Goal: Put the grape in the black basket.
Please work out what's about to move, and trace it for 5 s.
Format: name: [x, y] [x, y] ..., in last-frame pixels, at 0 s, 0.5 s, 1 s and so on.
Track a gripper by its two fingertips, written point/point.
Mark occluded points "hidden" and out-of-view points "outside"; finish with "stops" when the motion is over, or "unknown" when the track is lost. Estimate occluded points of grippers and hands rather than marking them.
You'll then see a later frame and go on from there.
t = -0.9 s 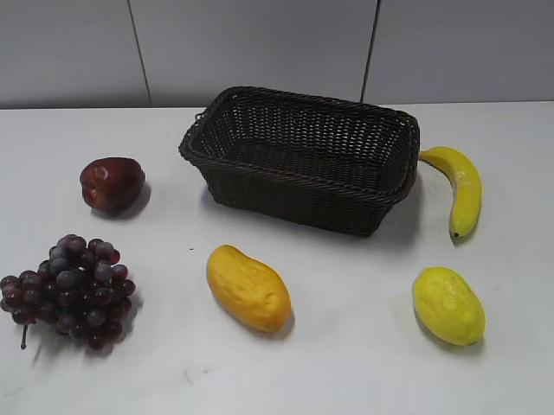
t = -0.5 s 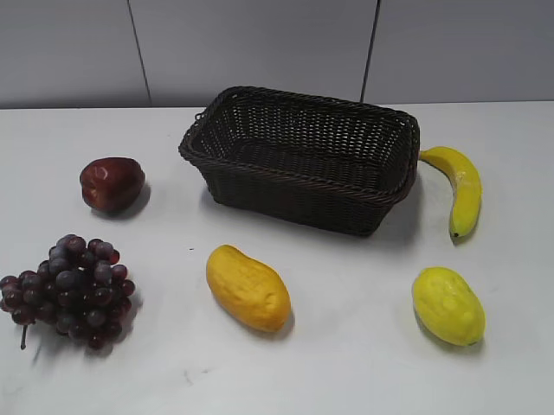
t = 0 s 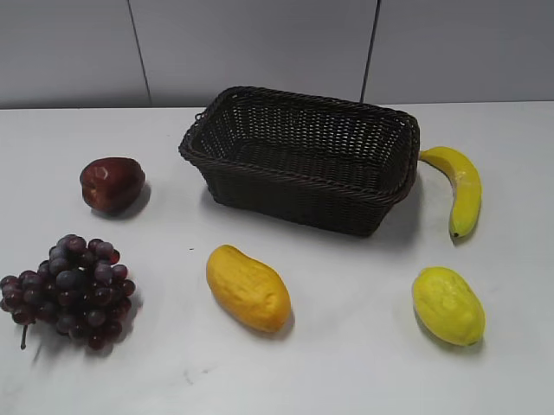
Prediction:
bunch of dark purple grapes: [74, 291] [74, 291] [73, 291] [72, 291] [75, 286] [58, 161] [73, 77] [140, 71] [215, 78] [272, 91] [283, 124]
robot's left gripper: outside outside outside [16, 282]/[47, 307] [36, 304]/[45, 311] [31, 140]/[31, 140] outside outside outside [274, 55]/[274, 55] [268, 89]/[301, 107]

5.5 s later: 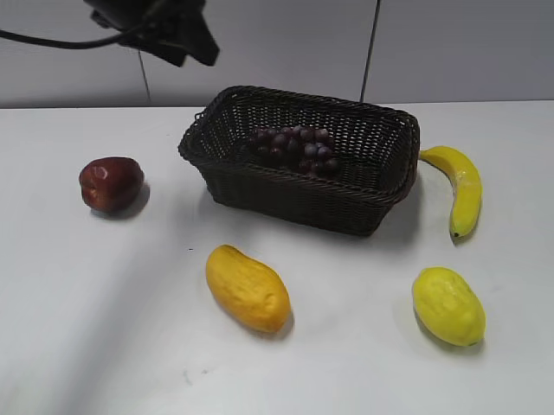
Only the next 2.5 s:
robot's left gripper: [193, 67]/[222, 73] [35, 48]/[76, 56] outside outside outside outside

